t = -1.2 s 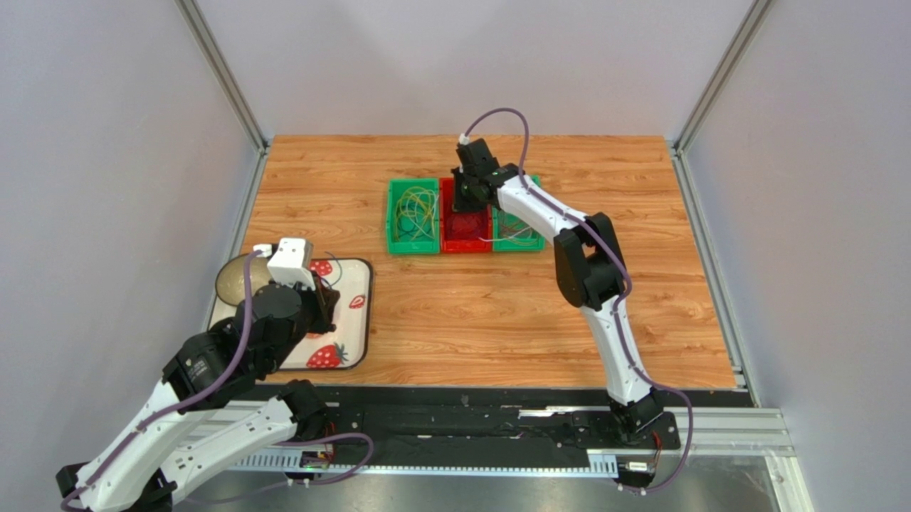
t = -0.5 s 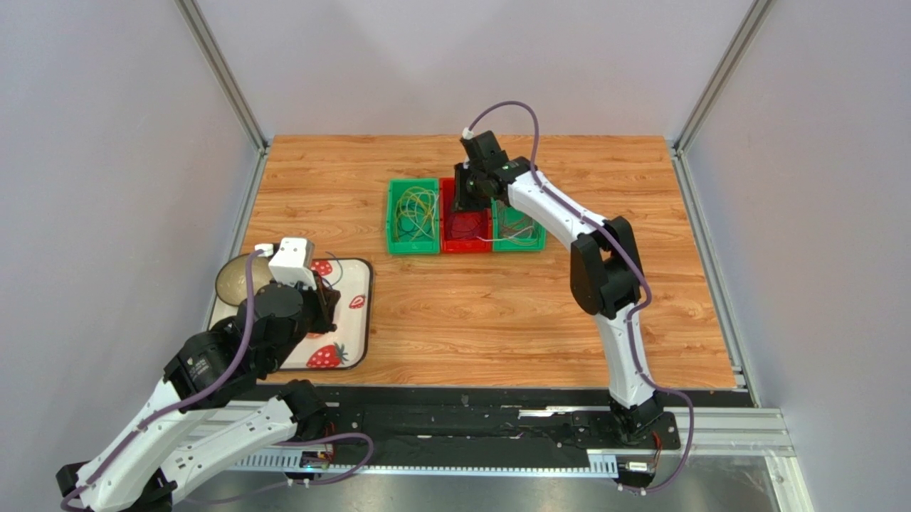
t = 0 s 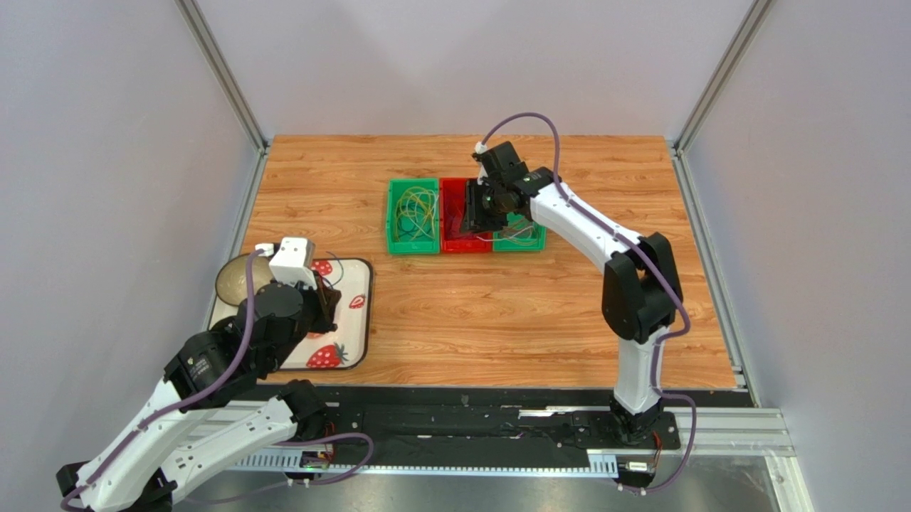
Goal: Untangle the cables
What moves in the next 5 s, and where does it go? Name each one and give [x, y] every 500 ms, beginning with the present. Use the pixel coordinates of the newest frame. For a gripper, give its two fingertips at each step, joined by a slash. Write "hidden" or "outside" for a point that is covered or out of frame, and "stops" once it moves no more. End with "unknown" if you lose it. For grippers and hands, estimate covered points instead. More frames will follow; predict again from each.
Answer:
thin purple cable: [330, 282] [381, 279] [416, 265] [422, 263] [430, 247] [473, 166] [461, 198] [457, 188] [458, 197] [461, 181] [461, 171]
robot's left gripper: [338, 292]/[338, 292] [395, 291]/[395, 291] [425, 285]/[425, 285] [431, 280]/[431, 280] [430, 282]/[430, 282] [415, 303]/[429, 307] [372, 295]/[388, 299] [315, 294]/[340, 297] stops
robot's right gripper: [461, 231]/[471, 232] [440, 227]/[451, 226] [435, 234]/[444, 235] [425, 249]/[429, 249] [436, 214]/[436, 214] [450, 127]/[450, 127] [459, 120]/[459, 120] [460, 107]/[460, 107] [458, 116]/[458, 116] [469, 81]/[469, 81] [472, 74]/[472, 74]

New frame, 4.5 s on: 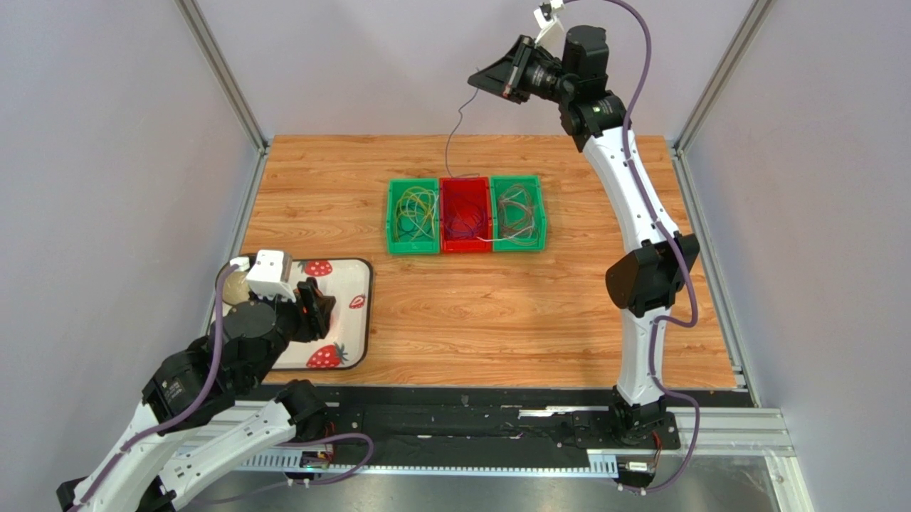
thin purple cable: [461, 179] [461, 171] [461, 197] [464, 212] [464, 217] stops
robot's right gripper: [470, 80]/[470, 80] [472, 73]/[472, 73] [471, 111]/[471, 111] [472, 150]/[472, 150] [468, 175]/[468, 175] [461, 208]/[461, 208] [465, 225]/[465, 225] [464, 221]/[472, 223] [472, 190]/[482, 191] [507, 218]/[518, 219] [530, 243]/[549, 244]

